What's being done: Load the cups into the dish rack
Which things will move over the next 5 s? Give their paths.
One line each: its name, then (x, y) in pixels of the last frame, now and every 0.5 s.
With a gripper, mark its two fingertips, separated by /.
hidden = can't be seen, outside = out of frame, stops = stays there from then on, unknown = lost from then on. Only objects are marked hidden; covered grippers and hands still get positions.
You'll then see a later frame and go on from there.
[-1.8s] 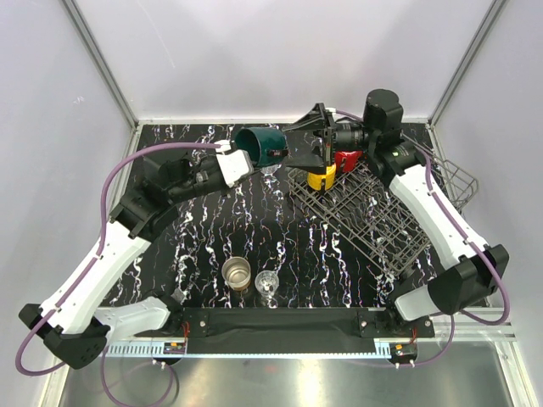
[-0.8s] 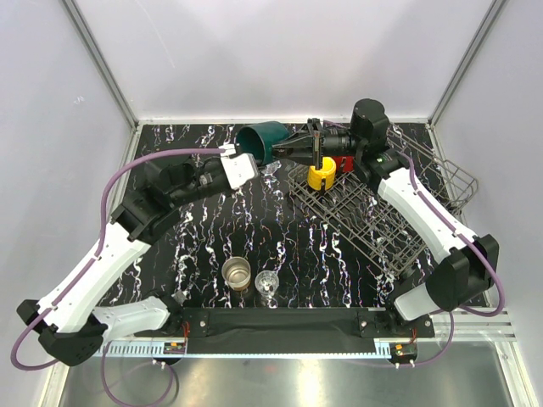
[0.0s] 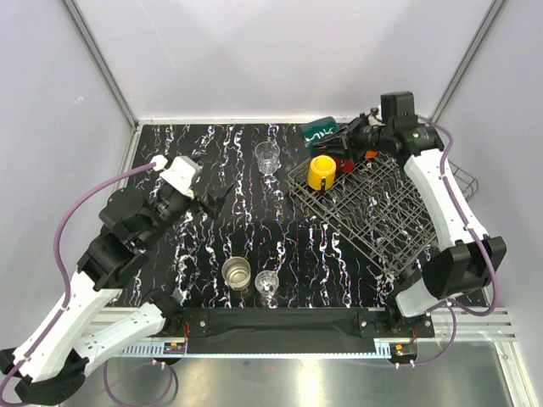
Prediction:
dark green mug: (321, 137) hidden hidden hidden hidden hidden (427, 181) stops
robot's left gripper: (201, 157)/(233, 181) (188, 180)/(219, 201) (182, 192)/(212, 212) (178, 191)/(209, 209) (182, 189)/(211, 206) (186, 177)/(215, 193) (213, 164)/(240, 172) (229, 140)/(255, 136) (236, 147)/(261, 147) (237, 153)/(253, 153) (252, 155)/(253, 155)
robot's right gripper: (316, 145)/(317, 149) (386, 192)/(389, 194) (419, 192)/(422, 193) (417, 194)/(420, 196) (416, 194)/(424, 198) (412, 187)/(436, 202) (406, 196)/(433, 214) (406, 193)/(436, 212) (412, 211)/(444, 230) (414, 215)/(446, 235) (409, 218)/(440, 237)

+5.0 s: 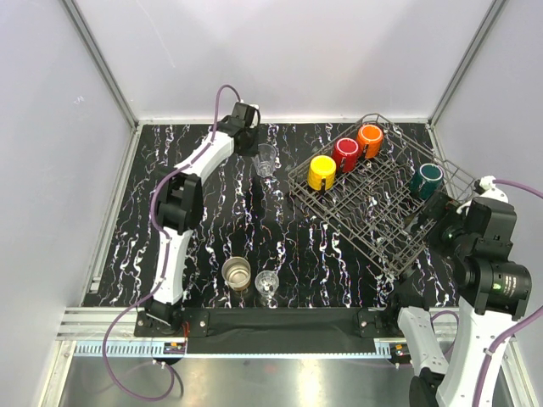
large clear glass: (264, 160) (265, 140) (265, 148) (251, 156) (238, 161) (244, 160) (253, 156) (254, 156) (271, 158) (324, 173) (382, 191)
robot's left gripper: (253, 155)/(253, 155) (253, 135)/(253, 135) (244, 122)/(244, 122) (242, 150)/(242, 150) (229, 153)/(229, 153) (239, 153)/(239, 153) (247, 150)/(247, 150) (248, 149)/(248, 149) (239, 162)/(240, 156) (199, 186)/(222, 173) (185, 194)/(213, 190)
robot's right gripper: (408, 218)/(439, 237) (386, 205)/(413, 217) (368, 174)/(387, 189) (331, 144)/(336, 158) (289, 143)/(290, 154) (268, 151)/(267, 158) (261, 155)/(261, 163) (258, 156)/(260, 163) (266, 157)/(275, 165) (330, 168)/(351, 181) (387, 185)/(407, 202)

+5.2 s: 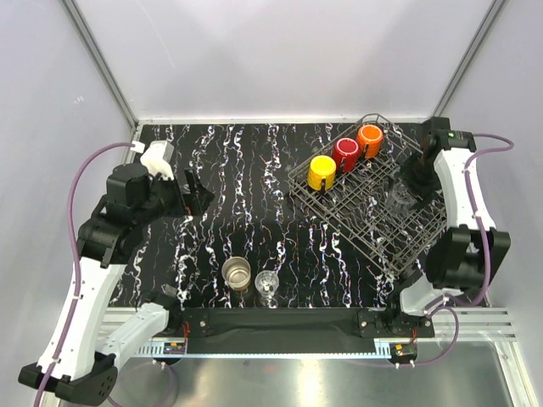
robot's left gripper: (183, 194)/(213, 195) (182, 195)/(212, 200) (184, 196)/(214, 200) (190, 197)/(219, 200) (193, 195)/(222, 193) (202, 207)/(232, 203) (211, 218)/(241, 212) (224, 241)/(247, 240) (216, 263)/(234, 262) (217, 268)/(233, 267) (222, 274)/(227, 274)
robot's right gripper: (392, 191)/(411, 208) (394, 195)/(410, 211) (393, 192)/(409, 207) (390, 193)/(411, 211) (397, 181)/(420, 200) (390, 179)/(414, 200) (388, 193)/(413, 214) (378, 195)/(404, 214) (372, 201)/(399, 218) (367, 201)/(393, 218) (363, 200)/(389, 217)

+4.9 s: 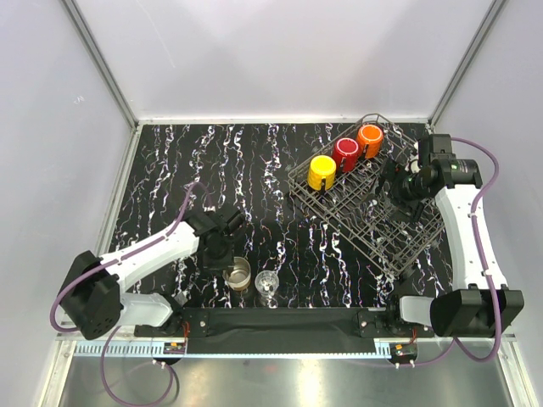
white and brown metal cup: (237, 274) (238, 260) (254, 191) (272, 181) (289, 169) (297, 152) (304, 143) (308, 143) (311, 146) (310, 148) (314, 153)
robot's left gripper: (221, 274)/(229, 273) (225, 262)/(226, 262) (244, 197)/(244, 197) (263, 187)/(263, 187) (280, 178)/(280, 178) (291, 156)/(291, 155) (299, 156)/(299, 156) (305, 156)/(305, 156) (307, 158)/(307, 158) (308, 162)/(307, 157) (287, 177)/(290, 155)
robot's right gripper: (363, 200)/(389, 217) (361, 199)/(386, 216) (357, 193)/(380, 211) (355, 190)/(377, 208) (336, 172)/(346, 192) (327, 159)/(334, 174) (320, 150)/(325, 163) (316, 144)/(319, 156) (313, 142)/(315, 154) (312, 141)/(314, 152) (314, 148)/(321, 159)

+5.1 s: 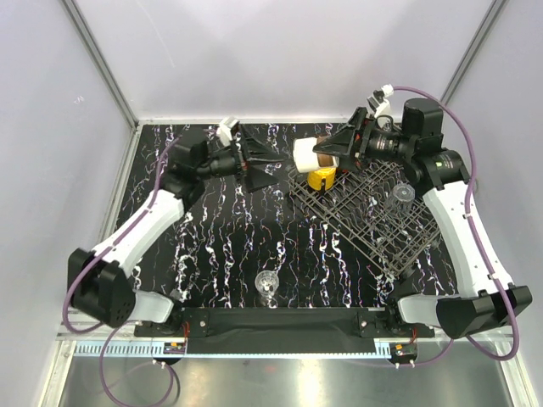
white and brown metal cup: (316, 154) (361, 192) (397, 214) (389, 220) (387, 222) stops
robot's left gripper: (278, 179)/(283, 158) (253, 191)/(262, 174) (251, 192)/(258, 177) (248, 183)/(257, 169) (238, 188)/(254, 169) (232, 205)/(255, 192) (245, 228)/(265, 223) (261, 251)/(282, 253) (265, 271)/(281, 275) (268, 283)/(283, 288) (270, 292)/(276, 294)
robot's right gripper: (315, 149)/(325, 160) (356, 185)/(378, 195) (391, 206)/(413, 220) (383, 212)/(403, 225) (380, 216)/(400, 229) (376, 216)/(400, 231) (382, 205)/(408, 221) (381, 194)/(407, 212) (377, 193)/(403, 212) (373, 200)/(399, 218) (371, 203)/(398, 221)

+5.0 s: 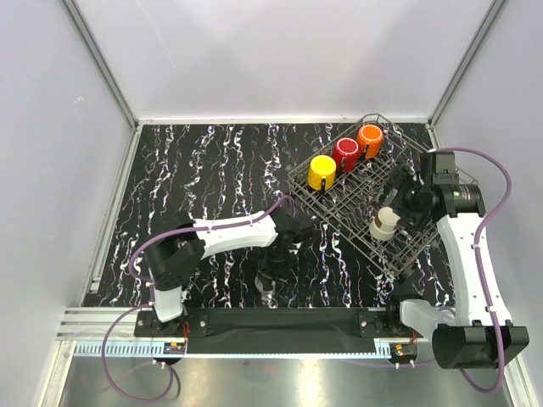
small clear glass: (266, 284) (275, 249) (293, 176) (300, 139) (297, 128) (294, 125) (288, 125) (312, 119) (346, 155) (350, 165) (351, 173)
robot's left gripper: (270, 292)/(276, 294) (289, 266)/(289, 267) (294, 170)/(294, 170) (296, 130)/(296, 130) (290, 124)/(290, 123) (287, 123)/(287, 123) (290, 136)/(274, 113) (255, 154)/(259, 133) (238, 172)/(248, 152) (242, 173)/(253, 150) (243, 161)/(253, 138)
robot's right gripper: (371, 203)/(398, 221) (354, 200)/(377, 215) (333, 172)/(350, 185) (316, 141)/(324, 151) (305, 119)/(309, 130) (291, 119)/(297, 125) (284, 121)/(293, 126) (307, 111)/(324, 114) (343, 148)/(361, 153) (354, 172)/(371, 176) (349, 170)/(365, 174)

